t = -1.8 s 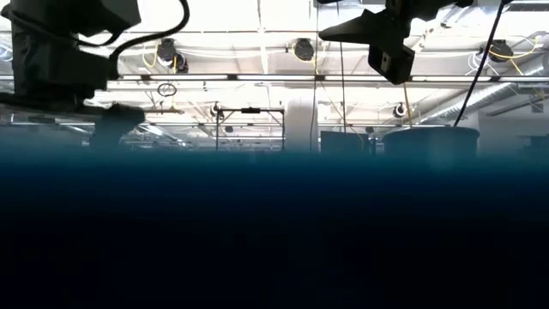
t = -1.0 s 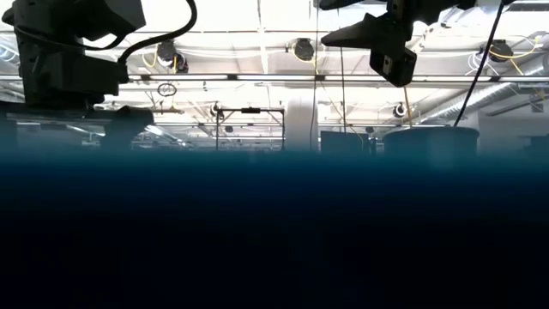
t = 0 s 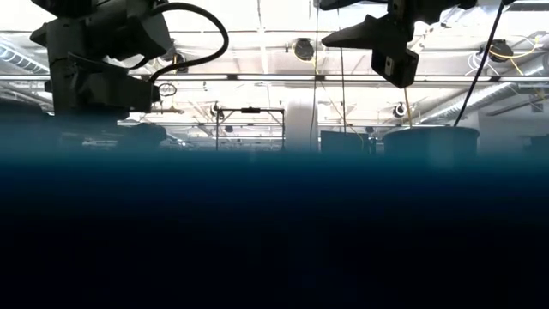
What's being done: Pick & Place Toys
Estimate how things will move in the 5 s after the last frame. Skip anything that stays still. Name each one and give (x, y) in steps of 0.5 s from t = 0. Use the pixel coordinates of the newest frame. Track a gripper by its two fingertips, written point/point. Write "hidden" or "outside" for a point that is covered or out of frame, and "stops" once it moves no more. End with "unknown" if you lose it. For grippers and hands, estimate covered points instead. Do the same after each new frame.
pink and white box: hidden hidden hidden hidden (84, 119) (110, 96) (154, 58) (186, 38) (171, 93) (158, 127) (160, 143)
robot's left gripper: (134, 202)/(62, 210) (126, 205)/(51, 211) (125, 205)/(54, 212) (118, 205)/(64, 210) (103, 171)/(54, 164) (143, 71)/(130, 38) (189, 15)/outside (184, 53)/(204, 34) (165, 109)/(190, 103) (154, 132)/(181, 128) (150, 149)/(181, 145)
robot's right gripper: (322, 9)/(325, 40) (322, 10)/(325, 41) (322, 10)/(325, 41) (322, 10)/(325, 41) (322, 9)/(324, 40) (319, 4)/(321, 34) outside outside outside/(276, 5) (279, 56)/(286, 69) (284, 70)/(290, 80)

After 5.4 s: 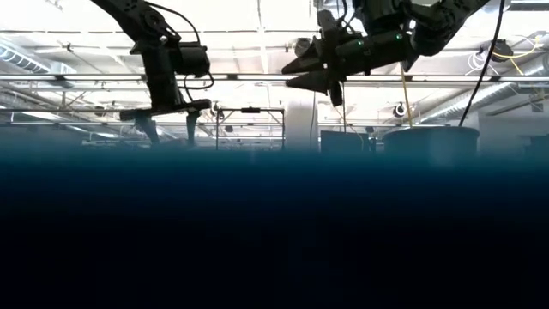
robot's left gripper: (165, 152)/(193, 147) (162, 169)/(190, 165) (161, 175)/(189, 172) (161, 182)/(190, 180) (158, 183)/(193, 179) (180, 158)/(212, 142) (202, 130)/(228, 106) (209, 45)/(221, 6) (180, 6)/outside (184, 22)/outside (161, 11)/outside
robot's right gripper: (285, 73)/(288, 84) (291, 89)/(295, 100) (294, 95)/(297, 105) (294, 96)/(298, 106) (294, 96)/(298, 106) (294, 96)/(298, 106) (292, 90)/(296, 102) (287, 79)/(291, 92) (277, 16)/(280, 40) (259, 74)/(266, 91) (273, 177)/(285, 179)

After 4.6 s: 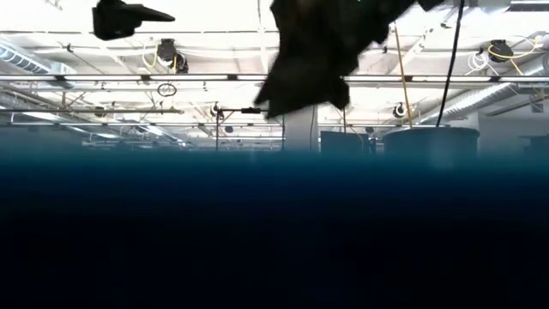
green plastic toy: hidden hidden hidden hidden hidden hidden hidden (253, 136) (242, 30) (249, 10) (252, 16)
robot's left gripper: (177, 18)/outside (157, 10)/outside (158, 28)/outside (159, 29)/outside (159, 29)/outside (161, 31)/outside (161, 31)/outside (162, 32)/outside (182, 44)/outside (224, 27)/outside (245, 43)/outside
robot's right gripper: (260, 108)/(270, 119) (272, 177)/(284, 180) (244, 102)/(255, 114) (249, 141)/(262, 148) (255, 171)/(268, 175) (272, 186)/(283, 187) (278, 188)/(283, 188) (262, 138)/(267, 141) (249, 5)/(253, 14) outside/(257, 7) (258, 9)/(261, 16)

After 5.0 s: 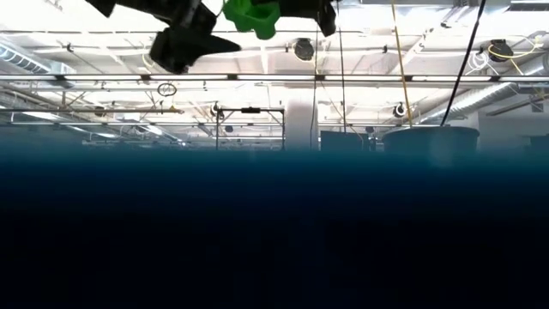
green plastic toy: (251, 15) (266, 36) (266, 35) (263, 30) (263, 33) (266, 27) (269, 14) (278, 2) (296, 0) (301, 0) (301, 0)
robot's left gripper: (242, 43)/outside (258, 42)/outside (261, 36)/(268, 16) (260, 34)/(267, 11) (258, 39)/(265, 14) (260, 46)/(266, 21) (266, 21)/outside (268, 2)/outside outside outside outside
robot's right gripper: (257, 6)/(260, 14) (269, 29)/(272, 35) (269, 28)/(271, 34) (265, 17)/(268, 27) outside/(271, 20) outside outside/(290, 23) outside/(279, 6) outside outside outside

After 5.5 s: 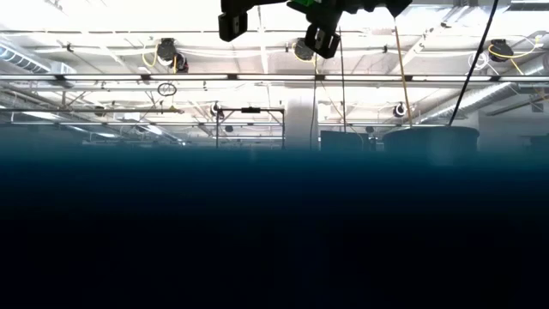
green plastic toy: (302, 0) (302, 0) (294, 9) (307, 31) (327, 87) (339, 120) hidden hidden hidden hidden hidden
robot's left gripper: outside outside outside outside (236, 1)/outside (235, 6)/outside (235, 12)/outside (234, 14)/outside stops
robot's right gripper: outside/(291, 1) outside/(291, 2) (292, 7)/(291, 25) (298, 35)/(302, 45) (321, 95)/(329, 100) (338, 141)/(346, 143) (348, 150)/(354, 151) (356, 165)/(360, 166) (358, 169)/(361, 170) (357, 169)/(362, 170) (318, 124)/(326, 128)

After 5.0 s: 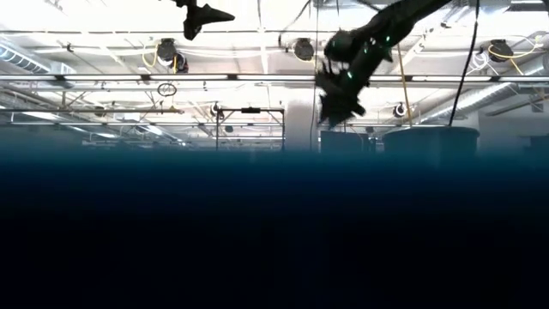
robot's left gripper: (235, 18)/outside (201, 53)/(204, 26) (154, 68)/(144, 31) (113, 82)/(102, 41) (155, 15)/outside (138, 2)/outside (140, 4)/outside (161, 9)/outside (161, 19)/outside (120, 2)/outside outside
robot's right gripper: (318, 124)/(326, 128) (280, 52)/(287, 64) (258, 11)/(261, 35) (325, 19)/(322, 47) outside/(391, 8) outside outside outside outside/(539, 81) outside/(475, 174) outside

